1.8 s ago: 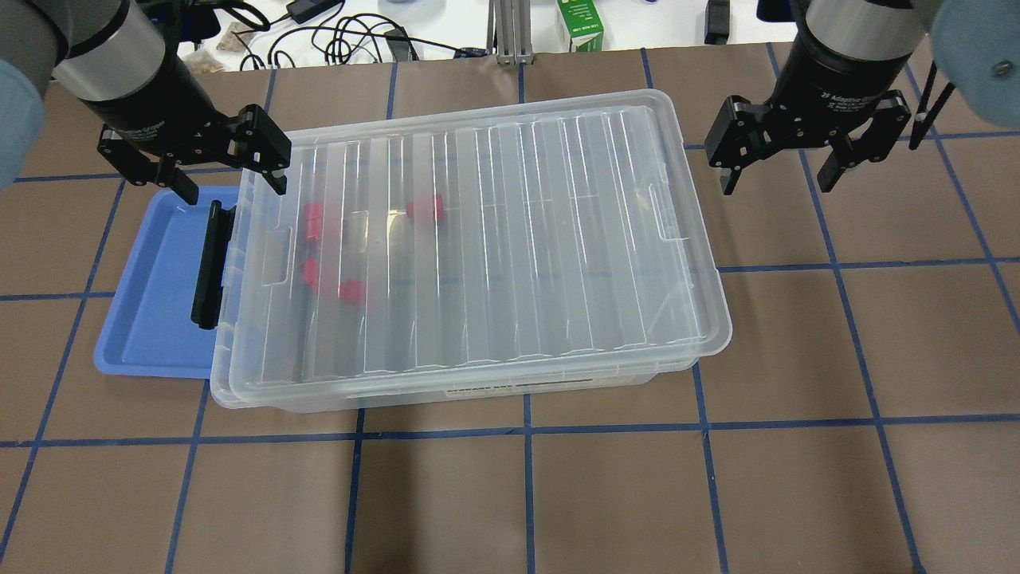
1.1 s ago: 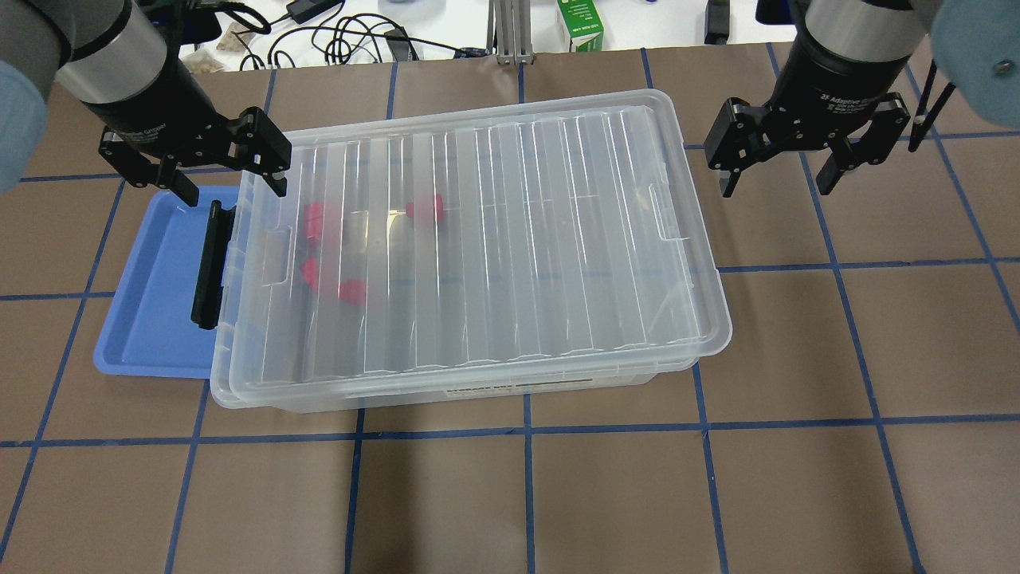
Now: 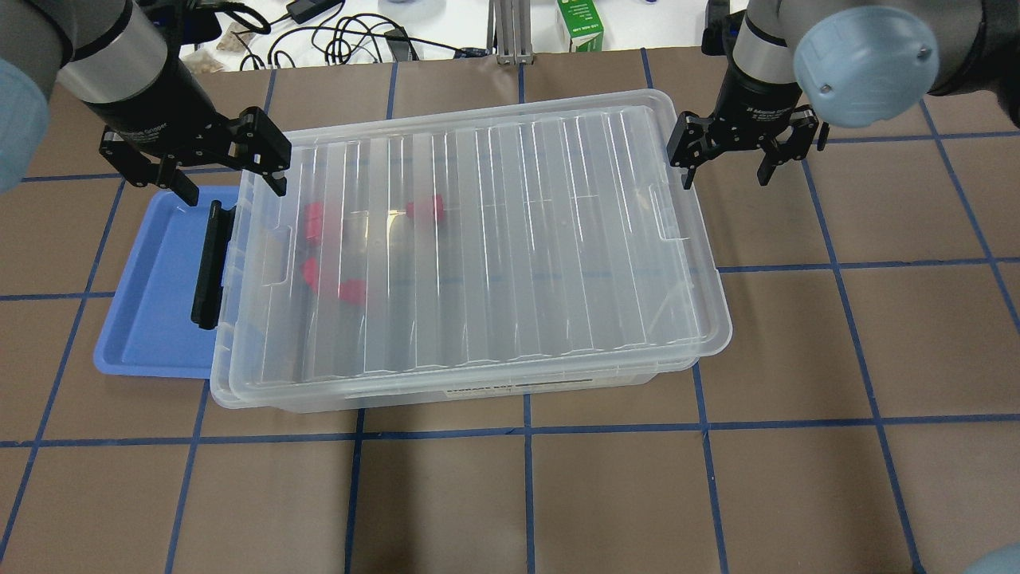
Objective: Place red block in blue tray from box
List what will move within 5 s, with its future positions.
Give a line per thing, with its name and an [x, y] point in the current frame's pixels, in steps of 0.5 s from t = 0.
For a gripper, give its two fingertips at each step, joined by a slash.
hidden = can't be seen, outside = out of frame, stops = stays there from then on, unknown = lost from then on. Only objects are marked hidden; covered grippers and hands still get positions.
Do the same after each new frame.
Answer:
clear plastic box lid: [470, 241] [471, 241] [477, 240] [493, 238] [524, 236] [558, 233] [588, 230] [607, 228] [618, 227] [628, 226] [628, 226]
robot's left gripper: [201, 199]/[281, 189] [201, 199]/[281, 189] [201, 199]/[281, 189] [200, 198]/[280, 188] [200, 198]/[280, 188] [200, 199]/[280, 189] [201, 199]/[281, 189] [204, 203]/[283, 190] [213, 209]/[290, 185] [248, 227]/[311, 187] [282, 266]/[327, 216]
robot's right gripper: [690, 183]/[760, 180] [680, 193]/[747, 191] [680, 196]/[745, 191] [697, 191]/[762, 186] [726, 184]/[791, 179] [757, 179]/[824, 176] [785, 176]/[852, 170] [811, 175]/[879, 168] [826, 175]/[894, 167] [830, 172]/[898, 165] [846, 156]/[923, 147]

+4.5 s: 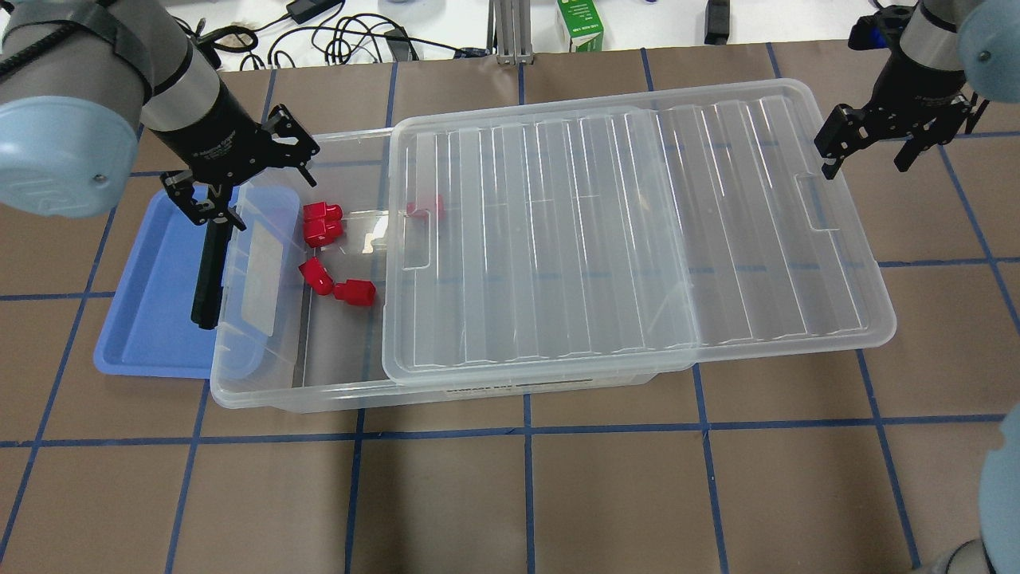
red block: [355, 292] [355, 292] [355, 292] [355, 292] [355, 292] [355, 292] [357, 292] [361, 284] [347, 254] [333, 223] [284, 231]
robot's left gripper: [246, 224]/[309, 184] [280, 264]/[326, 215] [308, 286]/[341, 235] [335, 295]/[363, 246] [341, 307]/[366, 258] [348, 316]/[371, 268] [354, 316]/[375, 273] [362, 304]/[375, 278] [355, 270]/[364, 252] [327, 231]/[338, 211] [213, 189]/[231, 170]
robot's right gripper: [829, 174]/[897, 167] [844, 157]/[920, 148] [877, 156]/[967, 145] [894, 170]/[987, 156] [891, 178]/[982, 164] [880, 185]/[968, 172] [881, 184]/[969, 172] [880, 188]/[969, 176] [880, 192]/[969, 180] [889, 190]/[977, 179] [903, 188]/[982, 180]

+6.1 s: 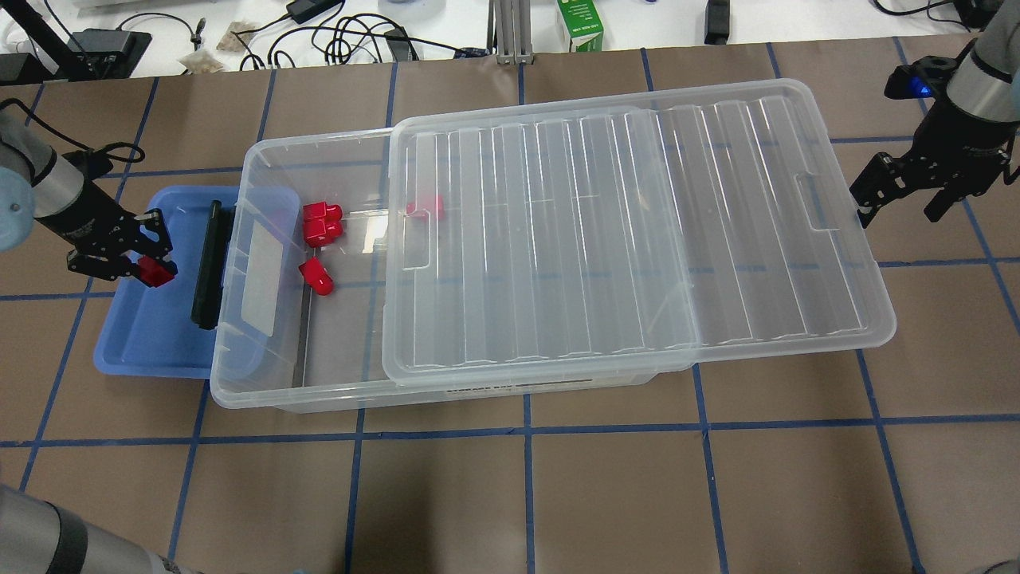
clear plastic box lid: [628, 226] [601, 229] [573, 231] [533, 236] [490, 240] [473, 241] [464, 243] stops
red block: [155, 271] [170, 282] [185, 293] stops
robot's left gripper: [154, 282]/[175, 271] [170, 300]/[190, 294] [170, 296]/[195, 291] [134, 268]/[191, 252] [148, 207]/[222, 186] [223, 222]/[303, 201] [211, 192]/[292, 175] [202, 178]/[283, 168] [200, 174]/[281, 167] [202, 180]/[283, 178] [189, 186]/[273, 180]
robot's right gripper: [862, 221]/[929, 215] [844, 223]/[909, 218] [808, 222]/[874, 219] [774, 222]/[841, 221] [726, 228]/[794, 227] [708, 230]/[777, 230] [702, 229]/[770, 230] [704, 212]/[773, 213] [734, 162]/[816, 163] [705, 176]/[793, 176] [703, 190]/[790, 190]

